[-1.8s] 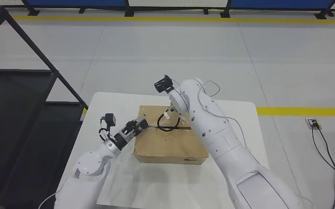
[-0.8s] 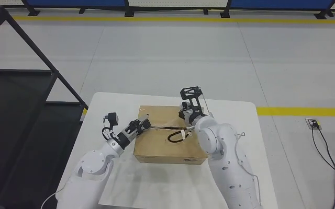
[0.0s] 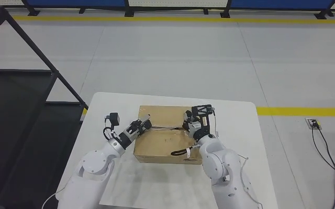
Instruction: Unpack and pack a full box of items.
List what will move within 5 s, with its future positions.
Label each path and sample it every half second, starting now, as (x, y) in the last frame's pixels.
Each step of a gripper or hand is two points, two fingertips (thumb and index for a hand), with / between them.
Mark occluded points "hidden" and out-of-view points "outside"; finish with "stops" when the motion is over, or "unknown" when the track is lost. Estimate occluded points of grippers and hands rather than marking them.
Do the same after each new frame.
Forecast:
robot's left gripper: (148, 122)/(149, 114) (150, 122)/(151, 114) (156, 123)/(159, 113) (158, 124)/(161, 115) stops
robot's right gripper: (183, 113)/(183, 113) (184, 115)/(185, 115) (184, 115)/(184, 115) (183, 117)/(185, 116) (182, 118)/(194, 117) (175, 116)/(199, 113) (155, 124)/(180, 115) (167, 121)/(167, 121) (180, 121)/(180, 121) (182, 118)/(182, 118) (177, 116)/(178, 116)

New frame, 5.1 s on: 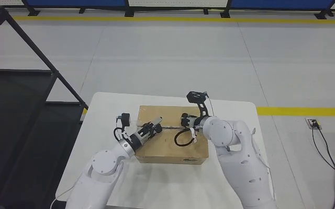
robot's left gripper: (158, 126)/(161, 117) (157, 125)/(159, 116) (140, 115)/(137, 107) (114, 116)/(108, 108) (115, 116)/(109, 107) (110, 118)/(103, 109) (107, 119)/(99, 110) (105, 124)/(96, 115) (108, 127)/(99, 119) (110, 126)/(102, 117) (115, 123)/(108, 114)
robot's right gripper: (179, 118)/(180, 118) (188, 125)/(189, 125) (183, 121)/(183, 121) (183, 125)/(184, 125) (184, 122)/(184, 122) (172, 125)/(172, 125) (159, 127)/(159, 127) (144, 127)/(145, 126) (133, 127)/(134, 127) (140, 125)/(140, 125) (149, 126)/(149, 126)

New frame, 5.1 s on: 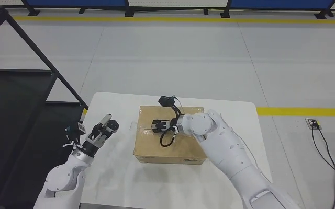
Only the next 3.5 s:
brown cardboard box: (171, 135) (171, 135) (171, 135) (172, 135) (174, 136) (176, 137) stops
robot's left gripper: (115, 123)/(109, 114) (117, 122)/(111, 113) (120, 121)/(114, 112) (120, 120)/(115, 111) (128, 118)/(123, 112) (137, 122)/(137, 122) (139, 128)/(139, 127) (142, 128)/(142, 128)
robot's right gripper: (151, 126)/(151, 126) (166, 127)/(166, 127) (181, 126)/(181, 126) (195, 125)/(195, 125) (197, 121)/(198, 121) stops

